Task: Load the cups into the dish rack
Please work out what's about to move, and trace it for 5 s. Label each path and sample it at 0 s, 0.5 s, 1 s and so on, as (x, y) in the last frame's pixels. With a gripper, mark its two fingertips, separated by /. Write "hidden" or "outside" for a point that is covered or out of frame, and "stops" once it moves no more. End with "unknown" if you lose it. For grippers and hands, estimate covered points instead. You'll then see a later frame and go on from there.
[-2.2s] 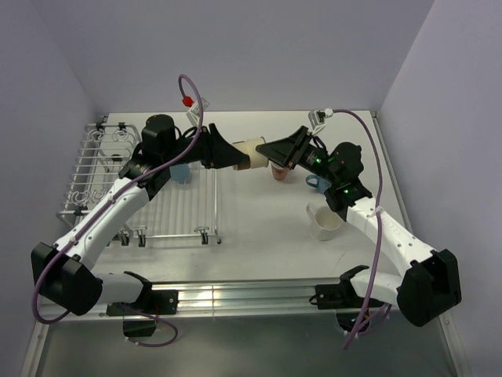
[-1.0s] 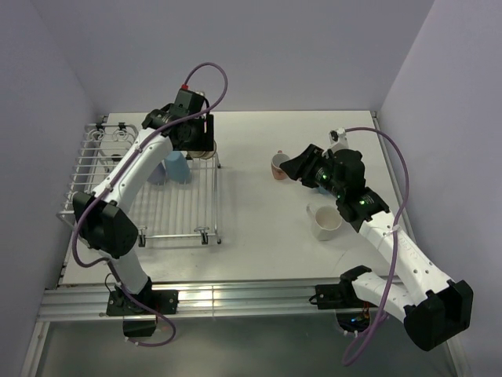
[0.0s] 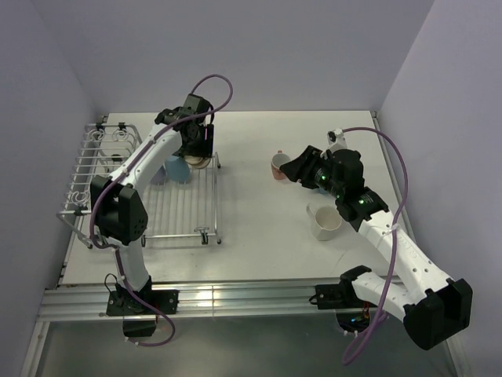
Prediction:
beige cup with brown band: (198, 157) (200, 164) stops
robot's left gripper: (185, 157)/(206, 158) (187, 163)/(207, 166) (188, 165)/(208, 167) (187, 164)/(208, 167) (186, 164)/(208, 167) (188, 160)/(211, 163) (177, 134)/(205, 135) (161, 139)/(193, 137) (154, 144)/(186, 142) (159, 152)/(189, 150) (163, 156)/(193, 155)
robot's right gripper: (281, 166)/(292, 170) (280, 168)/(291, 172) (280, 168)/(290, 172) (280, 168)/(290, 172) (279, 169)/(290, 173) (280, 169)/(290, 173) (281, 168)/(293, 172) (272, 160)/(285, 161) (270, 161)/(282, 161) (269, 164)/(277, 164) (273, 167)/(274, 167)

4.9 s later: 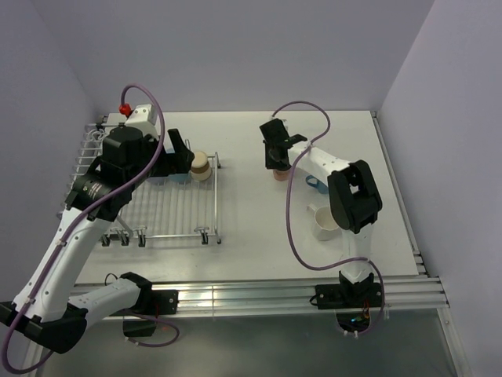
salmon pink mug: (281, 168) (268, 163) (254, 166) (244, 169) (240, 165) (239, 165) (239, 164) (237, 165) (227, 165) (200, 169) (176, 174)
robot's left gripper: (163, 156)/(193, 154) (183, 164)/(209, 163) (209, 168)/(228, 172) (220, 165)/(234, 172) (224, 164)/(236, 173) (229, 164)/(238, 171) (232, 165)/(238, 170) (229, 168)/(237, 172) (215, 160)/(227, 163) (180, 162)/(199, 160) (162, 180)/(182, 174)
robot's right gripper: (273, 167)/(274, 167) (265, 162)/(266, 162) (250, 165)/(251, 166) (244, 162)/(245, 162) (242, 159)/(242, 159) (240, 160)/(240, 160) (240, 159)/(240, 159) (244, 159)/(244, 161) (255, 158)/(260, 162) (270, 160)/(278, 163) (271, 163)/(280, 167)

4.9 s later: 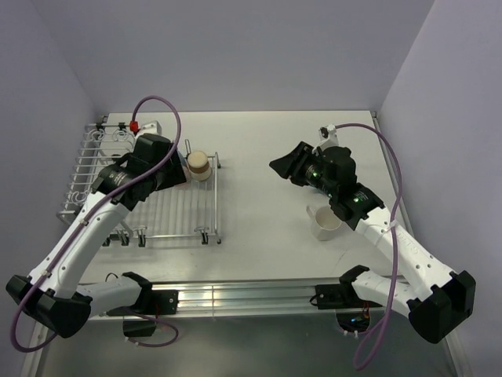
salmon pink mug: (176, 172) (170, 182) (163, 188) (160, 187) stops
robot's left gripper: (162, 179)/(182, 173) (162, 188)/(179, 179) (152, 194)/(167, 183) (148, 192)/(163, 181) (149, 191)/(164, 181) (149, 191)/(167, 178) (148, 190)/(170, 173) (147, 194)/(170, 177) (156, 183)/(182, 169) (167, 166)/(195, 156) (173, 169)/(201, 161)
robot's right gripper: (271, 163)/(280, 166) (272, 162)/(281, 166) (272, 162)/(282, 166) (272, 162)/(282, 166) (273, 162)/(282, 165) (273, 162)/(282, 166) (272, 162)/(282, 166) (272, 163)/(282, 166) (292, 162)/(305, 166) (318, 163)/(331, 168) (317, 165)/(329, 169)

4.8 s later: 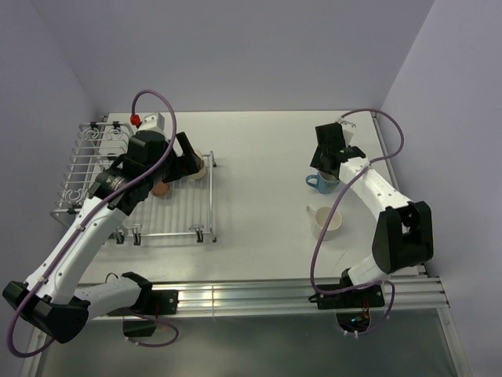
blue mug with red flower: (324, 181) (324, 181) (323, 180) (278, 154) (252, 172) (245, 174) (244, 171) (243, 172) (242, 173) (235, 167) (213, 162)
robot's left gripper: (172, 168)/(199, 160) (174, 170)/(202, 162) (180, 172)/(207, 165) (197, 163)/(217, 158) (219, 165)/(226, 161) (233, 168)/(236, 167) (241, 177)/(242, 177) (241, 178)/(242, 178) (239, 178)/(241, 178) (233, 175)/(237, 175) (205, 164)/(217, 161)
robot's right gripper: (319, 164)/(331, 169) (315, 170)/(324, 173) (316, 172)/(317, 172) (273, 149)/(274, 149) (256, 169)/(256, 169) (251, 172)/(251, 172) (252, 170)/(252, 170) (249, 171)/(249, 171) (247, 172)/(246, 170) (250, 171)/(251, 165) (264, 163)/(267, 159)

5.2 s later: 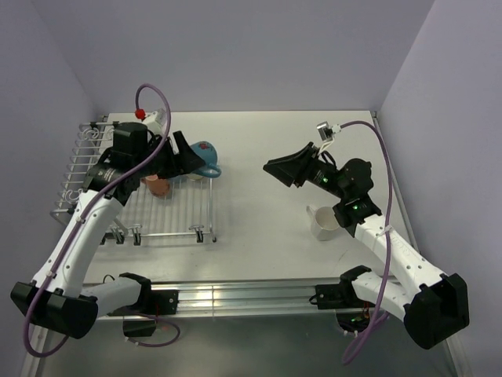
blue mug with red flower: (201, 159) (180, 175) (181, 178) (182, 181) (182, 181) stops
robot's left gripper: (185, 167)/(204, 162) (164, 182)/(187, 179) (165, 182)/(188, 182) (168, 185)/(190, 184) (169, 186)/(191, 185) (169, 186)/(191, 185) (169, 185)/(192, 185) (165, 185)/(193, 184) (167, 173)/(196, 172) (178, 161)/(207, 160) (182, 161)/(210, 160)
robot's right gripper: (265, 165)/(268, 161) (265, 168)/(271, 166) (265, 171)/(271, 169) (265, 172)/(271, 170) (265, 173)/(271, 171) (264, 171)/(270, 169) (263, 171)/(269, 169) (263, 173)/(270, 172) (275, 170)/(284, 171) (311, 197)/(322, 200) (309, 210)/(320, 213)

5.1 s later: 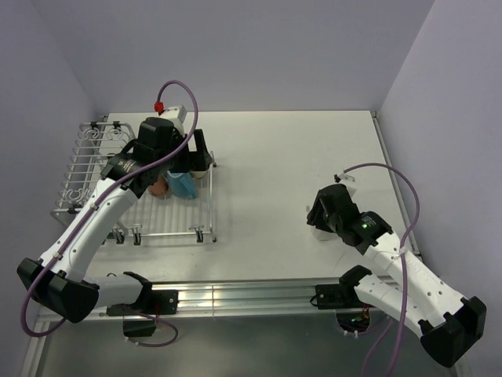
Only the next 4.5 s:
large white mug: (325, 222) (325, 224) (325, 226) (289, 205) (263, 178) (247, 162) (241, 158) (238, 160) (235, 163) (229, 165)
robot's left gripper: (183, 160)/(211, 159) (186, 162)/(213, 161) (187, 165)/(214, 165) (189, 161)/(215, 162) (206, 165)/(226, 172) (220, 165)/(233, 175) (226, 159)/(236, 171) (230, 163)/(236, 171) (225, 168)/(234, 175) (215, 170)/(227, 175)
robot's right gripper: (309, 216)/(320, 219) (309, 221)/(319, 224) (311, 221)/(314, 222) (281, 200)/(283, 200) (257, 171)/(258, 172) (253, 152)/(253, 152) (252, 150)/(251, 151) (250, 150)/(249, 151) stops

